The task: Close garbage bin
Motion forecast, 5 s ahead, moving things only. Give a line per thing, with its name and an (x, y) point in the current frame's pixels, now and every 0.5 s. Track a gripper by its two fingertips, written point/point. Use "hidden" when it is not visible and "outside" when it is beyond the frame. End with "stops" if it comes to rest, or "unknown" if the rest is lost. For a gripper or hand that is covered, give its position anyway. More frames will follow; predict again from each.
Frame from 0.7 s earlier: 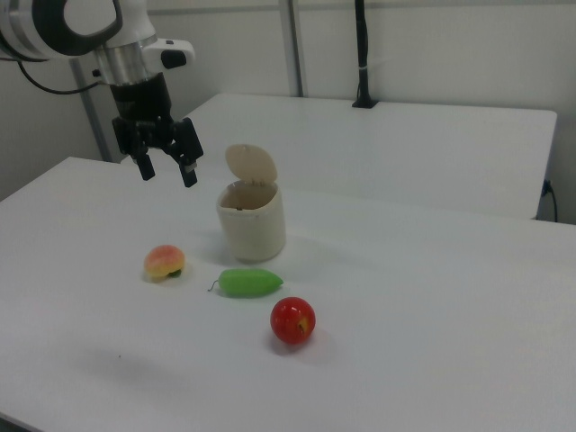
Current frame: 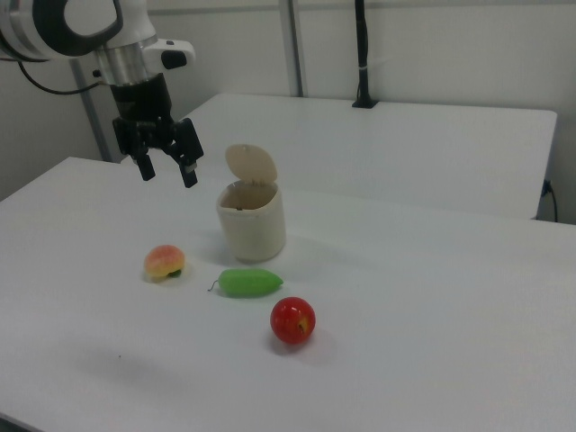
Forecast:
cream garbage bin lid: (251, 165) (251, 165) (251, 165) (251, 165) (251, 165) (251, 165) (251, 165) (251, 165) (250, 167) (249, 169) (248, 181)
gripper: (193, 185)/(154, 180) (193, 185)/(155, 180) (189, 189)/(163, 185) (176, 190)/(176, 190) (207, 170)/(206, 170) (237, 138)/(237, 138) (254, 128)/(254, 128) (256, 128)/(256, 128) (252, 135)/(252, 135) (248, 156)/(247, 156) (242, 180)/(242, 180)

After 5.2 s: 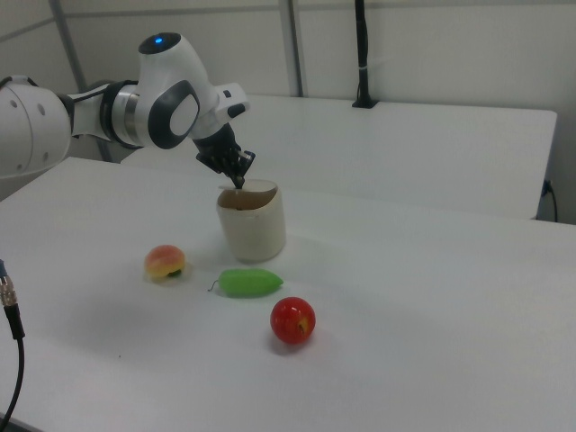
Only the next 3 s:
gripper: (244, 184)/(243, 184) (246, 200)/(245, 200) (246, 202)/(246, 202) (246, 199)/(246, 199) (223, 179)/(223, 179) (187, 184)/(186, 184) (177, 184)/(167, 183)

